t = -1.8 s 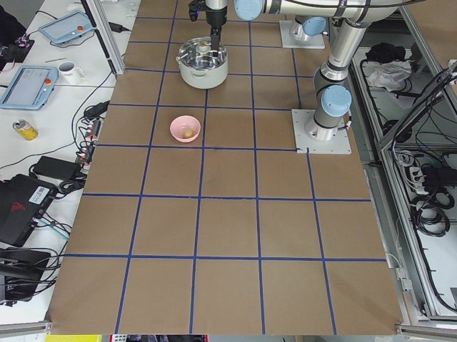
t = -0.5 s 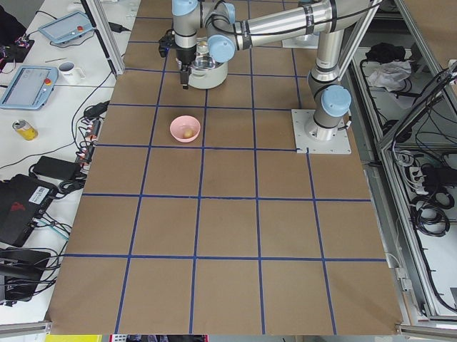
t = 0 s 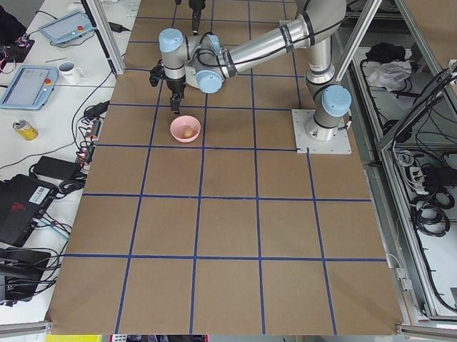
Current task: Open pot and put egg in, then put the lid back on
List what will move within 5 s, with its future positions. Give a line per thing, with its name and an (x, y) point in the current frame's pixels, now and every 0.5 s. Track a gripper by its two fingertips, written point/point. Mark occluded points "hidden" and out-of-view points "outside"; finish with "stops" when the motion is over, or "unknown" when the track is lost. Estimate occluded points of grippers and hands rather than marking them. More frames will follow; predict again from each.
glass pot lid: (202, 53) (202, 53) (202, 53) (202, 53) (202, 53) (202, 45) (203, 33) (206, 19) (212, 1) hidden hidden
brown egg: (188, 133) (188, 133) (188, 133) (188, 133) (188, 133) (189, 132) (190, 131) (189, 125) (188, 113) (195, 78) (204, 56)
robot's left gripper: (178, 115)/(182, 100) (177, 129)/(181, 114) (185, 134)/(188, 119) (187, 137)/(189, 122) (187, 139)/(189, 124) (187, 139)/(189, 126) (188, 139)/(190, 127) (188, 138)/(189, 127) (185, 125)/(186, 114) (186, 83)/(188, 74) (200, 57)/(199, 48)
robot's right gripper: (195, 38)/(197, 27) (201, 48)/(202, 36) (202, 50)/(203, 39) (202, 51)/(203, 42) (203, 50)/(203, 45) (202, 49)/(203, 44) (203, 35)/(203, 30) (206, 5)/outside outside stops

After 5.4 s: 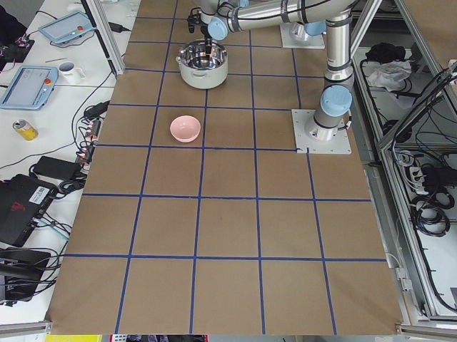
glass pot lid: hidden hidden hidden hidden hidden hidden (206, 23) (204, 34) (203, 44) (203, 49) (203, 51)
robot's left gripper: (207, 58)/(207, 49) (207, 65)/(207, 57) (207, 66)/(206, 56) (207, 58)/(207, 46) (218, 44)/(217, 31) (223, 43)/(221, 29) (216, 56)/(215, 41) stops
robot's right gripper: outside outside outside outside outside outside (206, 18)/(206, 12) (203, 34)/(203, 28) (202, 41)/(203, 36) (203, 46)/(203, 40) (205, 48)/(204, 42)

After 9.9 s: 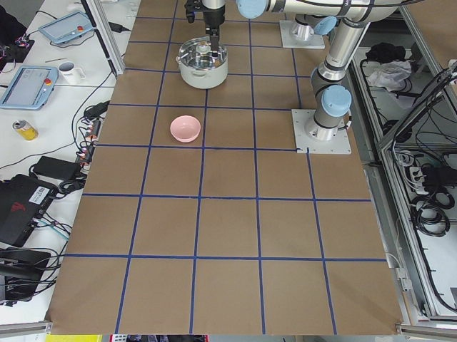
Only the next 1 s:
robot's right gripper: (206, 38)/(206, 27) (203, 7)/outside outside

